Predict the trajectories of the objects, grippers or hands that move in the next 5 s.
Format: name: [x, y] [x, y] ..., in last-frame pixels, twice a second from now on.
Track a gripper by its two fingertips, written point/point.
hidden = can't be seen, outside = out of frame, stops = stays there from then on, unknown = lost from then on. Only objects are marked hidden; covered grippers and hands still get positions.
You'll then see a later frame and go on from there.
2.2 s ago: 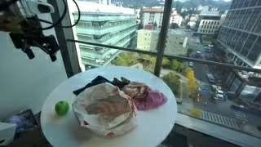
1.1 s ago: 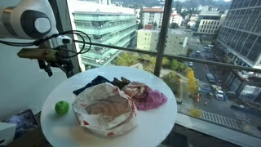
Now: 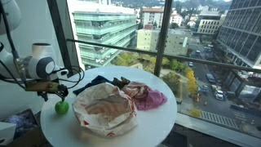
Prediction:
green apple: [62, 108] [62, 107] [63, 106] [83, 88] [100, 90] [103, 103] [103, 108] stops
gripper: [63, 101]/[47, 101] [68, 103]/[53, 104] [69, 102]/[57, 104] [84, 84]/[74, 85] [109, 86]/[100, 87] [104, 98]/[94, 98] [97, 78]/[86, 80] [92, 76]/[80, 77] [98, 82]/[88, 84] [100, 85]/[89, 86] [101, 91]/[90, 93]

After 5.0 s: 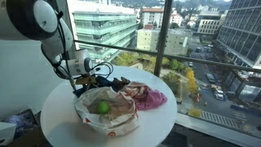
dark blue cloth: [93, 85] [94, 86] [94, 86] [95, 84] [96, 72] [102, 57] [102, 70] [102, 83] [101, 100] [99, 109] [100, 109]
gripper: [101, 91]/[90, 93] [100, 95]/[93, 96] [97, 96]/[96, 96] [94, 80]/[94, 80] [96, 55]/[96, 55] [97, 26]/[97, 26] [100, 21]/[99, 21] [104, 52]/[103, 52] [97, 75]/[97, 75] [93, 94]/[92, 93] [98, 81]/[98, 81]

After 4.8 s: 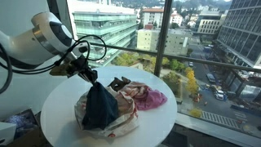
dark blue cloth: [100, 107] [101, 110] [101, 112] [101, 113] [101, 112] [101, 113] [101, 113] [102, 112] [103, 108] stops
gripper: [97, 86]/[96, 86] [96, 89]/[96, 89] [100, 101]/[98, 101] [104, 96]/[96, 96] [101, 95]/[87, 96] [103, 106]/[89, 108] [106, 114]/[91, 117] [106, 119]/[98, 119] [104, 106]/[102, 106] [110, 98]/[109, 98] [111, 107]/[109, 107]

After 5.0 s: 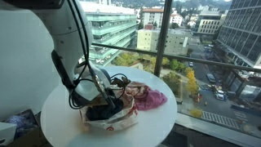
brown plush toy: [120, 83] [120, 83] [120, 83] [120, 83] [120, 83] [120, 83] [121, 83] [122, 83] [122, 81] [120, 77] [119, 73]
gripper: [111, 107]/[109, 107] [112, 103]/[104, 104] [111, 76]/[100, 79] [114, 69]/[103, 71] [113, 78]/[103, 78] [116, 83]/[107, 82] [120, 85]/[111, 84] [119, 86]/[116, 86] [119, 82]/[118, 81] [117, 69]/[116, 69] [113, 66]/[112, 65]

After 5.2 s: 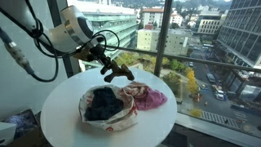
brown plush toy: [118, 72] [107, 92] [108, 101] [110, 104] [111, 103] [111, 101] stops
peach cloth: [135, 90] [135, 90] [135, 90] [135, 90] [135, 90] [135, 90] [135, 90] [135, 90] [135, 91] [135, 89] [135, 81]
gripper: [110, 69]/[109, 69] [97, 89]/[96, 89] [102, 101]/[101, 101] [106, 107]/[105, 106] [109, 100]/[102, 98] [112, 80]/[101, 76] [129, 80]/[120, 76] [137, 84]/[128, 80] [143, 92]/[135, 89] [142, 95]/[138, 92] [137, 85]/[137, 85]

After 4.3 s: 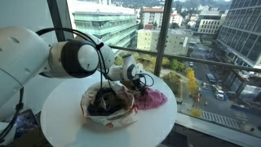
peach cloth: [135, 91] [135, 84] [135, 76] [135, 67] [130, 64] [119, 71] [113, 81] [106, 91] [102, 98] [104, 97] [108, 99]
gripper: [143, 95]/[137, 92] [139, 90]/[138, 89] [134, 75]/[133, 75] [134, 61]/[133, 61] [129, 56]/[128, 56] [113, 62]/[112, 63] [95, 79]/[93, 79] [97, 92]/[96, 92] [105, 87]/[104, 88] [109, 90]/[107, 90] [114, 96]/[113, 96]

